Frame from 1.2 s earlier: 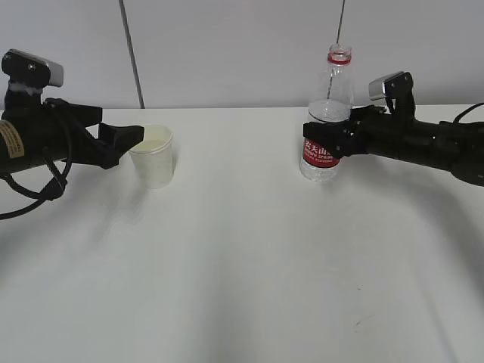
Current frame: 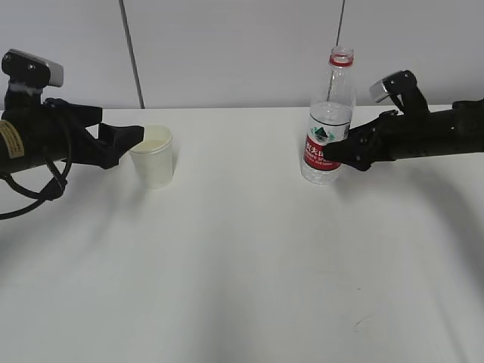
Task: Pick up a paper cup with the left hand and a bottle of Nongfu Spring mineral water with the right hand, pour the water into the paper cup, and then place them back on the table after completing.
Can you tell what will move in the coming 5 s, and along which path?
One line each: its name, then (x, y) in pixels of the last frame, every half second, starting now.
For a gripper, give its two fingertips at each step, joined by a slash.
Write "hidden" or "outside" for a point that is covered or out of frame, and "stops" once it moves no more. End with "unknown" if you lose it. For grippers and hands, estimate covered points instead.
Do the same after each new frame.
robot's left gripper: (108, 117)/(136, 128) (108, 117)/(136, 128) (100, 111)/(129, 122) (63, 106)/(97, 109) outside/(29, 139) outside/(21, 182) outside outside outside stops
robot's right gripper: (326, 157)/(343, 143) (338, 170)/(356, 157) (356, 142)/(378, 132) (385, 99)/(411, 91) (408, 60)/(438, 50) (412, 46)/(444, 38) (412, 46)/(444, 39) (412, 45)/(444, 39) (412, 43)/(444, 41) (412, 43)/(444, 41) (420, 40)/(454, 38)

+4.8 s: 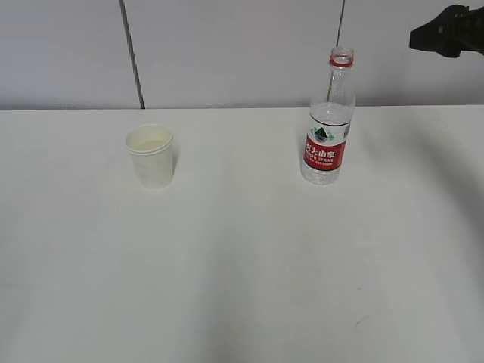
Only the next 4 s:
robot's right gripper: (413, 42)/(446, 41) (435, 35)/(472, 33) (467, 30)/outside (472, 50)/outside outside outside outside stops

